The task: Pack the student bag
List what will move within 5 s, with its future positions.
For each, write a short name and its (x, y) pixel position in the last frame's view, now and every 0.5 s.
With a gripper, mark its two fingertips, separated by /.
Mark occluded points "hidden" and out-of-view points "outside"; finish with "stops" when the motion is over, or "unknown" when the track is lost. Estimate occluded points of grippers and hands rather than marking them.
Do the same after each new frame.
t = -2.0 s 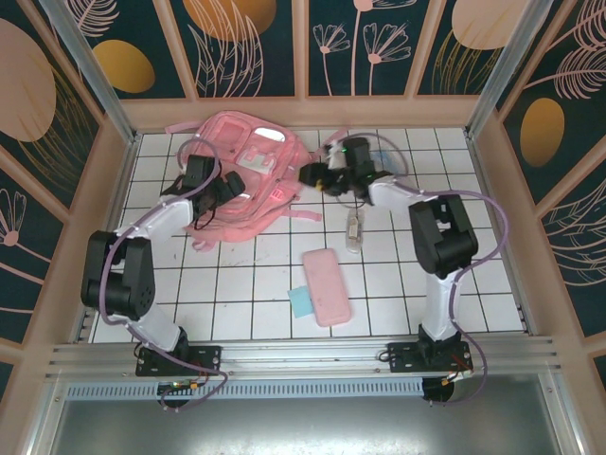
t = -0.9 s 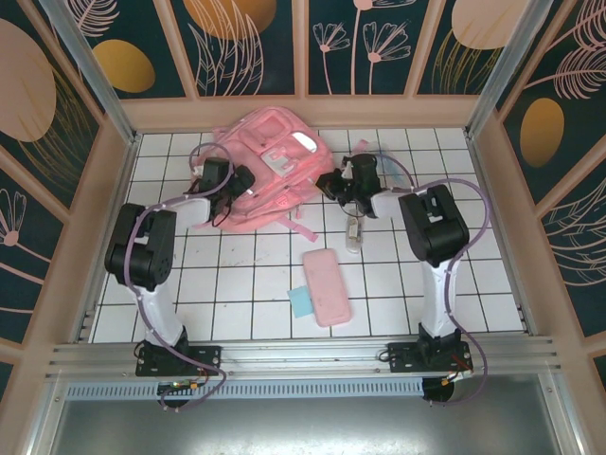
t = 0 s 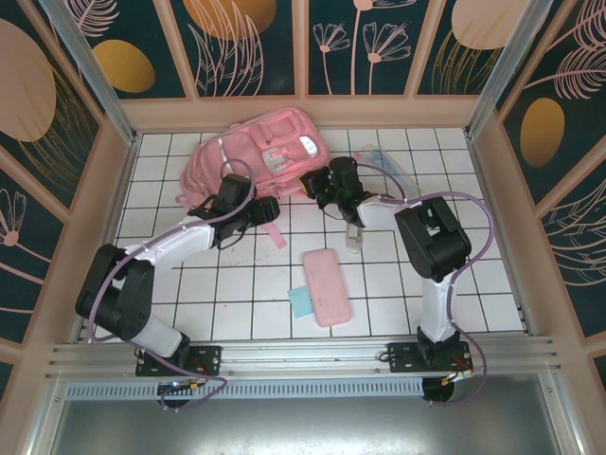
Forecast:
robot's left gripper: (252, 213)/(273, 207) (265, 217)/(284, 213) (267, 206)/(283, 203) (275, 202)/(276, 202) (276, 212)/(277, 212) (280, 209)/(294, 207) (278, 199)/(291, 198) (282, 201)/(298, 198) (286, 198)/(301, 195) (289, 201)/(304, 197) (286, 195)/(301, 193)
robot's right gripper: (301, 179)/(301, 179) (301, 179)/(301, 179) (300, 176)/(300, 176) (303, 177)/(303, 178) (316, 176)/(316, 176) (313, 177)/(314, 177) (310, 169)/(311, 169) (311, 167)/(311, 167) stops

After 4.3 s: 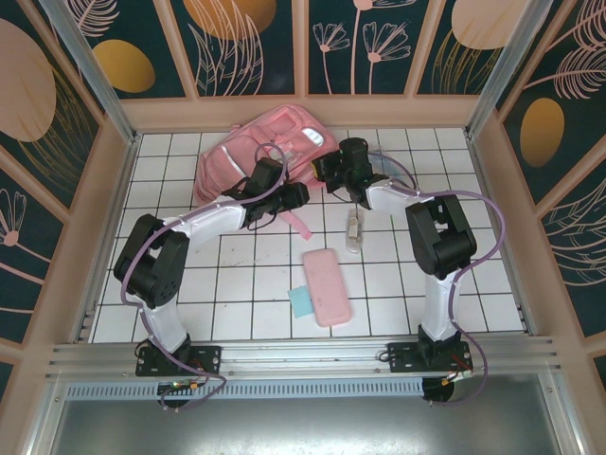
pink backpack: (264, 157) (264, 158) (264, 158) (263, 158) (265, 159) (268, 160) (276, 164) stops
robot's left gripper: (290, 199)/(305, 195) (288, 200)/(303, 196) (286, 192)/(294, 191) (288, 190)/(289, 190) (280, 206)/(281, 206) (259, 213)/(260, 213) (274, 207)/(274, 207) (292, 210)/(293, 210) (289, 213)/(290, 213) (260, 219)/(260, 219) (266, 223)/(266, 223)
robot's right gripper: (313, 164)/(313, 164) (312, 164)/(312, 165) (311, 162)/(311, 162) (312, 163)/(312, 163) (317, 171)/(318, 171) (322, 173)/(322, 173) (330, 150)/(340, 169) (313, 173)/(322, 192) (305, 198)/(306, 198) (311, 191)/(311, 192) (312, 179)/(313, 179)

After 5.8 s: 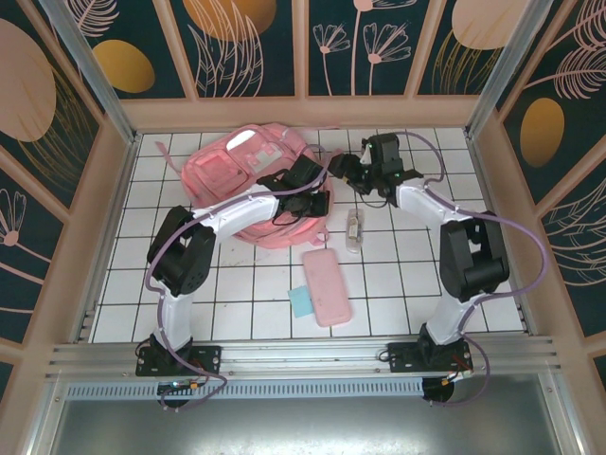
pink backpack: (258, 185) (256, 186) (258, 181) (266, 172) (272, 170) (277, 168) (284, 167) stops
small clear stationery case: (354, 230) (354, 230) (354, 230) (354, 230) (354, 230) (354, 230) (354, 230) (354, 230) (354, 230) (351, 239) (348, 248)
robot's left gripper: (324, 209)/(324, 209) (317, 220)/(318, 220) (302, 230)/(303, 230) (285, 226)/(286, 226) (327, 201)/(328, 201) (310, 212)/(310, 212) (257, 219)/(257, 219) (226, 217)/(238, 214) (231, 210)/(250, 196) (234, 213)/(252, 192) (234, 176)/(251, 154)
robot's right gripper: (330, 168)/(344, 178) (309, 190)/(319, 198) (321, 184)/(321, 184) (324, 161)/(336, 172) (330, 187)/(343, 203) (329, 200)/(329, 201) (338, 194)/(339, 195) (334, 191)/(340, 199) (349, 156)/(372, 167) (343, 173)/(360, 178) (311, 203)/(326, 208)

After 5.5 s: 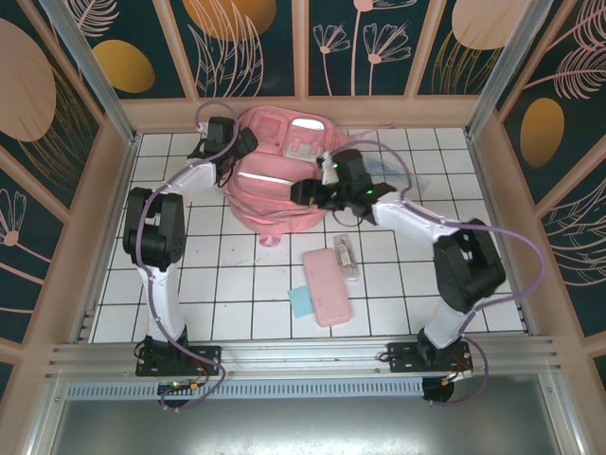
robot's left gripper: (222, 154)/(246, 139) (228, 197)/(254, 181) (231, 200)/(256, 185) (237, 176)/(266, 175) (284, 178)/(308, 186) (298, 191)/(298, 192) (296, 183)/(297, 183) (301, 187)/(301, 187) stops
robot's right gripper: (291, 195)/(309, 198) (336, 172)/(348, 177) (326, 201)/(329, 202) (334, 187)/(345, 194) (349, 182)/(362, 189) (351, 184)/(364, 190) (343, 170)/(349, 174) (331, 170)/(337, 177) (327, 181)/(335, 191) (330, 181)/(333, 187) (333, 182)/(334, 183)

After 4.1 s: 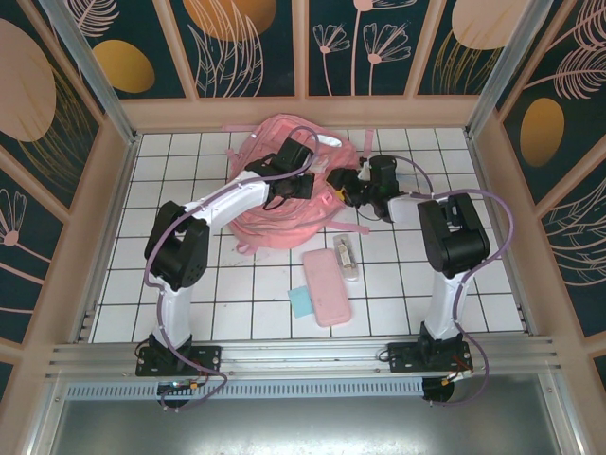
pink backpack: (291, 181) (291, 181) (292, 181) (293, 181) (297, 180) (302, 180) (301, 181) (298, 181) (293, 180) (283, 178) (278, 176)
robot's left gripper: (304, 187)/(305, 187) (305, 187)/(306, 187) (305, 187)/(306, 187) (310, 184)/(311, 184) (309, 185)/(310, 185) (316, 178)/(317, 178) (315, 181)/(315, 181) (312, 183)/(313, 183) (295, 175)/(306, 175) (287, 191)/(298, 190) (282, 213)/(296, 211)
robot's right gripper: (326, 179)/(333, 189) (330, 179)/(333, 184) (334, 182)/(334, 182) (323, 191)/(323, 191) (313, 203)/(313, 203) (308, 208)/(320, 208) (344, 183)/(354, 189) (329, 184)/(331, 186) (323, 181)/(323, 181) (309, 186)/(309, 186) (303, 187)/(303, 187)

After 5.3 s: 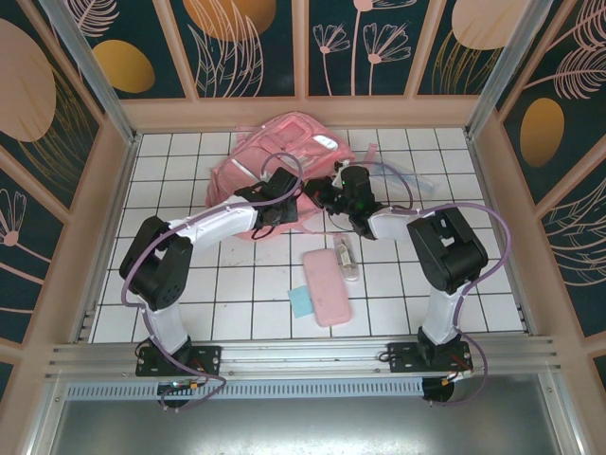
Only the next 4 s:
pink backpack: (278, 173) (289, 173) (292, 173) (288, 178) (294, 180) (295, 180) (300, 178) (291, 178) (283, 175)
robot's left gripper: (282, 211)/(282, 211) (277, 209)/(278, 209) (263, 211)/(264, 212) (301, 217)/(302, 217) (318, 210)/(319, 210) (313, 219)/(314, 219) (258, 214)/(259, 214) (293, 218)/(293, 218) (324, 199)/(324, 199)
robot's right gripper: (303, 187)/(303, 187) (313, 186)/(313, 186) (321, 184)/(321, 184) (333, 162)/(340, 167) (335, 184)/(344, 195) (323, 198)/(324, 198) (335, 195)/(335, 195) (335, 157)/(344, 165) (344, 174)/(356, 187)

